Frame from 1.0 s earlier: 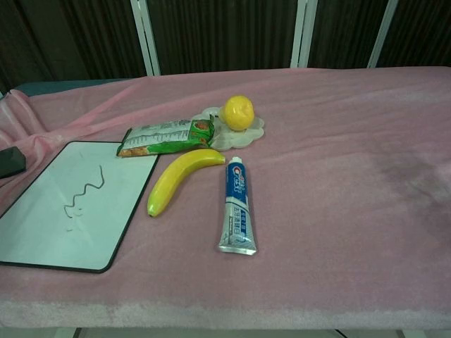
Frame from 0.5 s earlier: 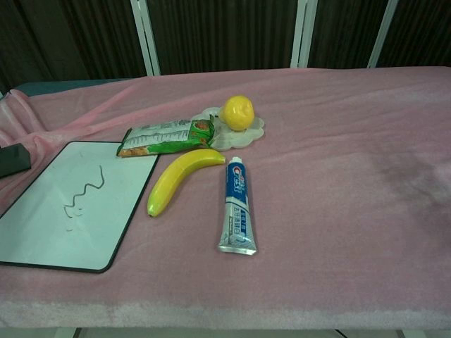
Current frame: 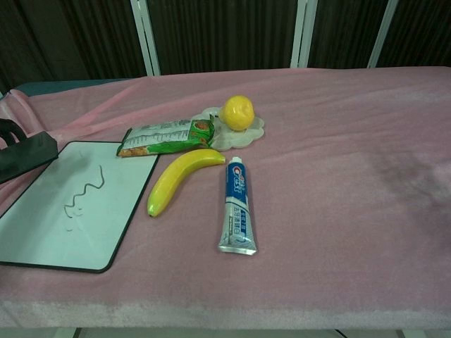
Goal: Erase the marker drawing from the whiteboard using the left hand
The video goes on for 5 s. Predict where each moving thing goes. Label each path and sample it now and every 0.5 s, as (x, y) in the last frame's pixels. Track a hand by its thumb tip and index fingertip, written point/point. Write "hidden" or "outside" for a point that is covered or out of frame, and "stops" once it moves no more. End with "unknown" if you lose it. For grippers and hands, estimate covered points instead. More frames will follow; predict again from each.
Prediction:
black whiteboard eraser: (17, 158) (34, 195) (47, 207) (56, 203) (69, 188) (76, 172) (77, 156) (67, 139) (3, 134) (3, 153) (3, 160)
left robot hand: (0, 180)/(25, 142) (7, 215)/(43, 175) (37, 223)/(57, 191) (47, 218)/(66, 187) (62, 202)/(77, 173) (71, 186)/(84, 158) (73, 170)/(82, 143) (62, 151)/(70, 124) outside (0, 177)/(7, 128) outside

